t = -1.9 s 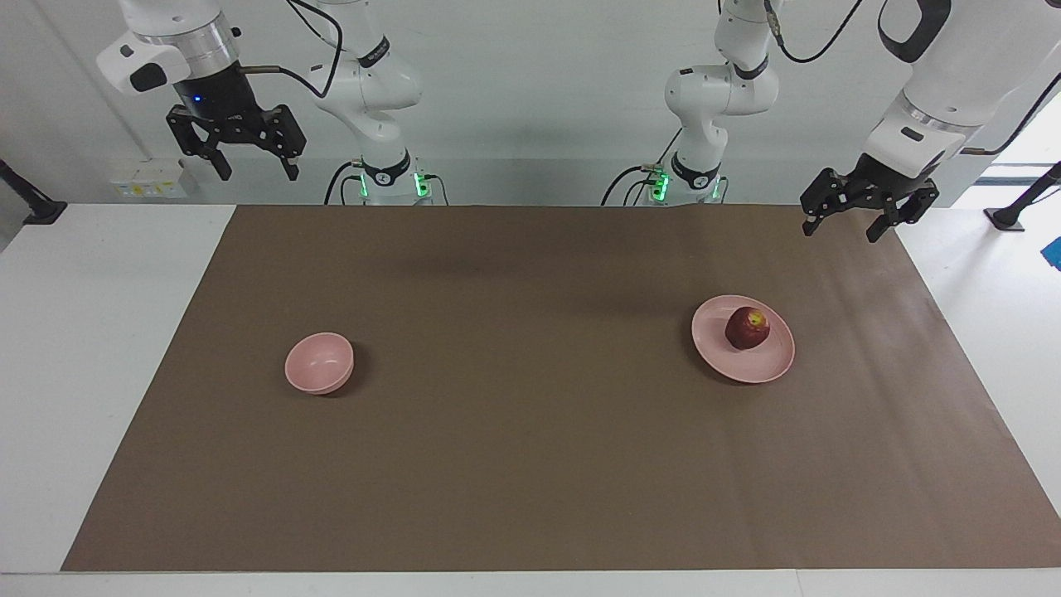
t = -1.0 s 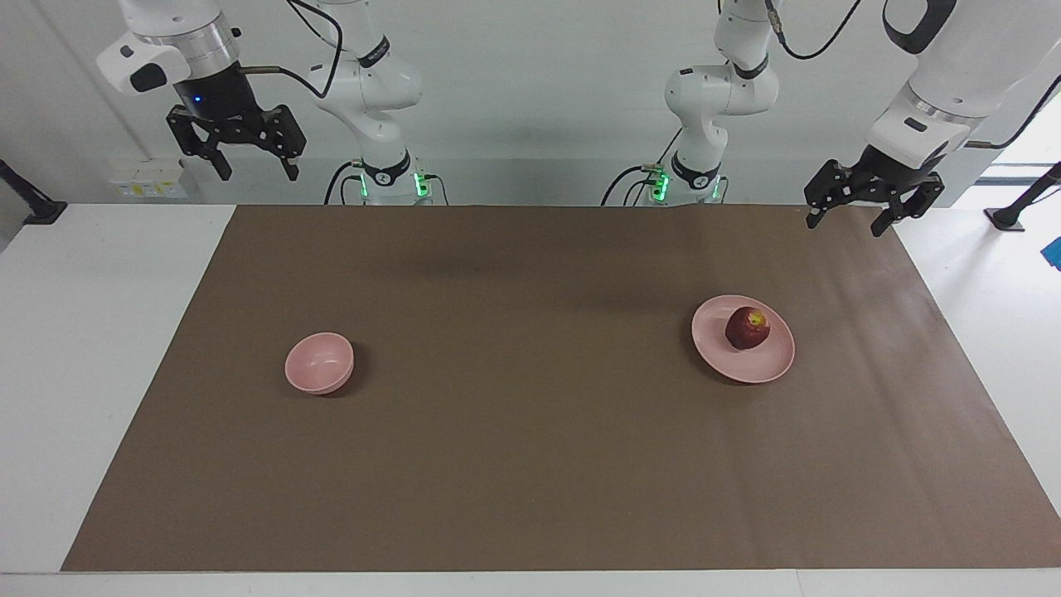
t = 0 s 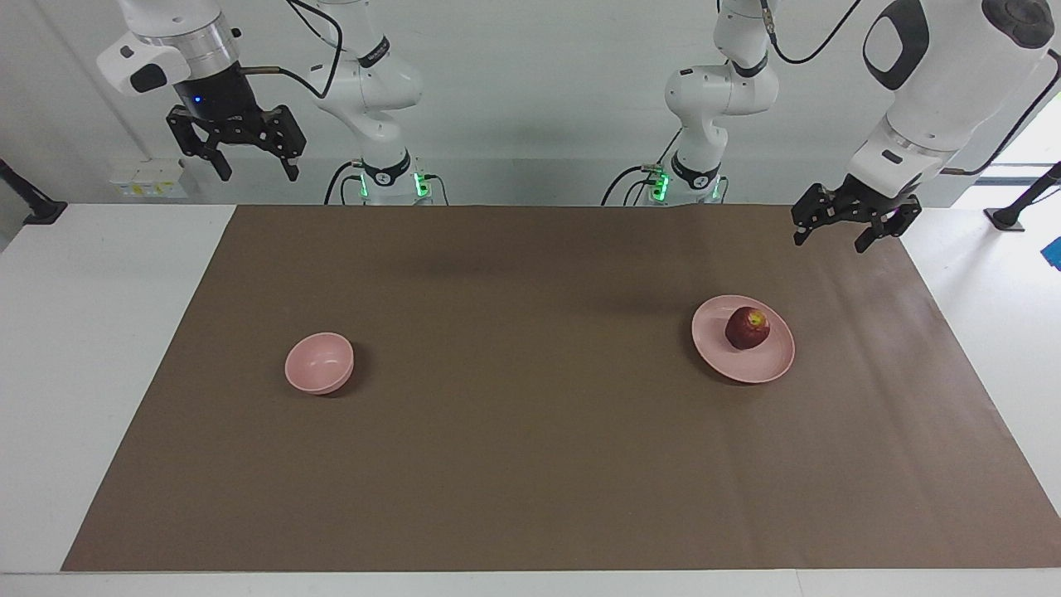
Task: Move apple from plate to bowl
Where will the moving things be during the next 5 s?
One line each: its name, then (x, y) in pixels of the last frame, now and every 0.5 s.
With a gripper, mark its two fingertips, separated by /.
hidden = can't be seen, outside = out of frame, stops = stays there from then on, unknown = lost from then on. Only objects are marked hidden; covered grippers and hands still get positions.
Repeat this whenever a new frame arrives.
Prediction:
dark red apple: (748, 327) (748, 327) (747, 327) (747, 328) (744, 326) (736, 320) (723, 317) (659, 302) (604, 285) (537, 249) (539, 245)
robot's left gripper: (797, 247)/(853, 253) (775, 286)/(826, 291) (749, 314)/(796, 319) (727, 328)/(772, 335) (723, 328)/(765, 334) (720, 318)/(757, 321) (711, 320)/(745, 321) (631, 296)/(663, 302) (552, 268)/(586, 275) (519, 250)/(550, 248) (522, 251)/(547, 242)
robot's right gripper: (229, 175)/(292, 175) (233, 176)/(295, 177) (276, 243)/(332, 240) (347, 292)/(396, 284) (387, 293)/(429, 282) (418, 285)/(453, 273) (438, 277)/(465, 262) (457, 266)/(477, 252) (465, 248)/(482, 236) (428, 237)/(436, 224) (432, 238)/(442, 209)

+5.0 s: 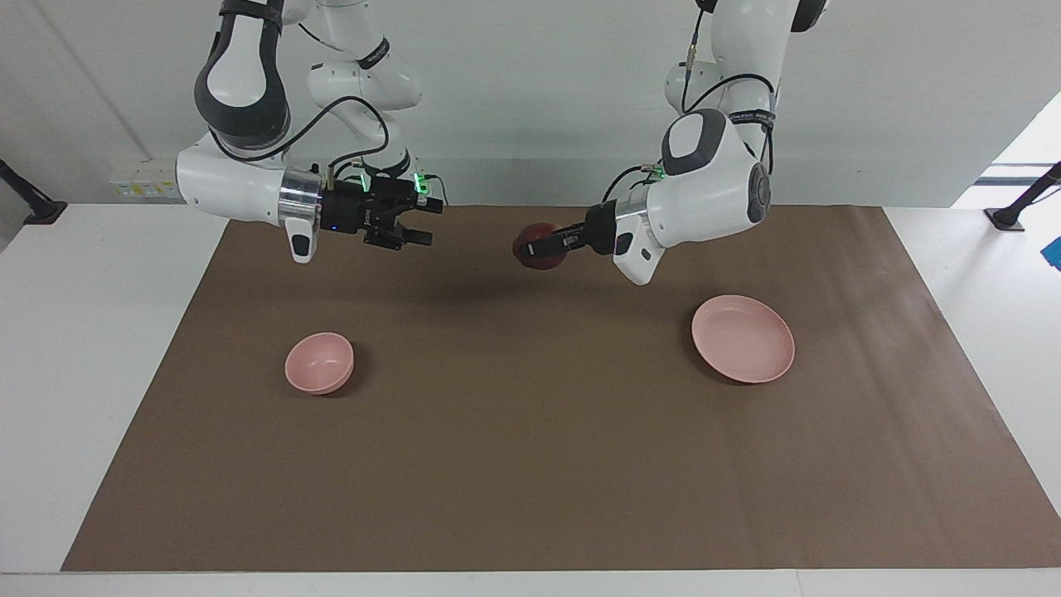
dark red apple: (539, 245) (524, 234) (508, 224) (493, 221) (481, 217) (476, 217) (418, 223) (351, 263) (307, 298) (297, 319) (315, 355)
robot's left gripper: (522, 251)/(547, 242) (513, 244)/(533, 228) (485, 231)/(502, 209) (474, 239)/(488, 211) (465, 230)/(479, 203) (465, 229)/(479, 201) (475, 242)/(494, 210) (520, 278)/(540, 248) (584, 303)/(612, 280) (657, 312)/(698, 305) (744, 277)/(796, 280)
robot's right gripper: (432, 238)/(442, 210) (458, 247)/(470, 213) (471, 245)/(483, 212) (480, 239)/(491, 209) (482, 236)/(492, 210) (483, 232)/(491, 210) (421, 239)/(431, 220) (329, 276)/(359, 265) (279, 319)/(324, 312) (282, 347)/(330, 343) (290, 359)/(336, 355)

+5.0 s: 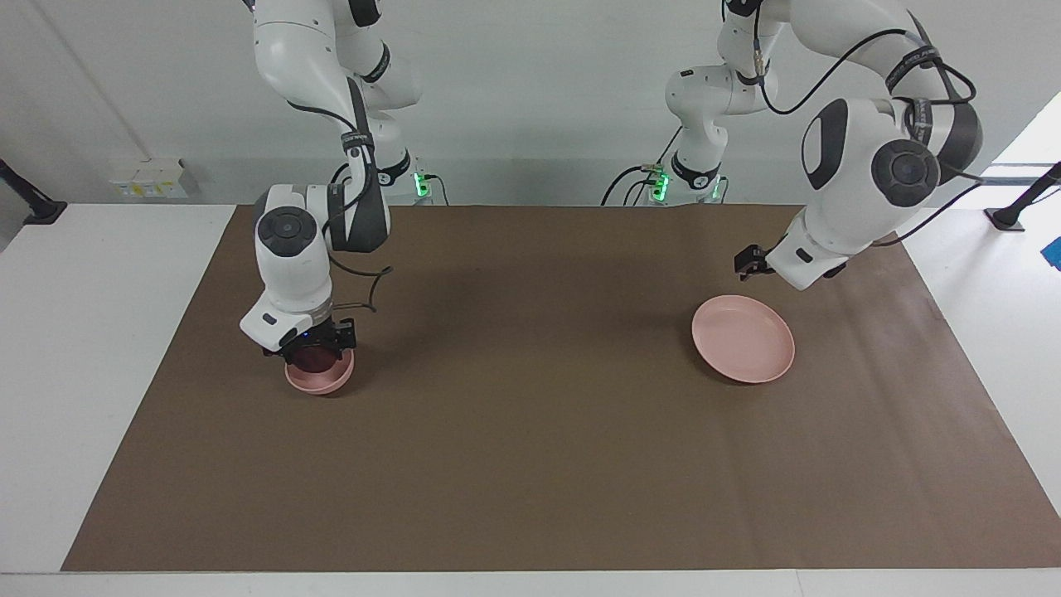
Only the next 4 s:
robot's left gripper: (744, 278)/(795, 280) (780, 223)/(838, 225) (797, 206)/(855, 205) (801, 196)/(857, 196) (788, 190)/(845, 192) (804, 183)/(861, 185) (811, 188)/(870, 190) stops
robot's right gripper: (290, 359)/(336, 355) (292, 364)/(336, 360) (288, 364)/(338, 360) (280, 344)/(334, 343) (251, 239)/(312, 239) (234, 163)/(298, 163) (240, 173)/(302, 172) stops

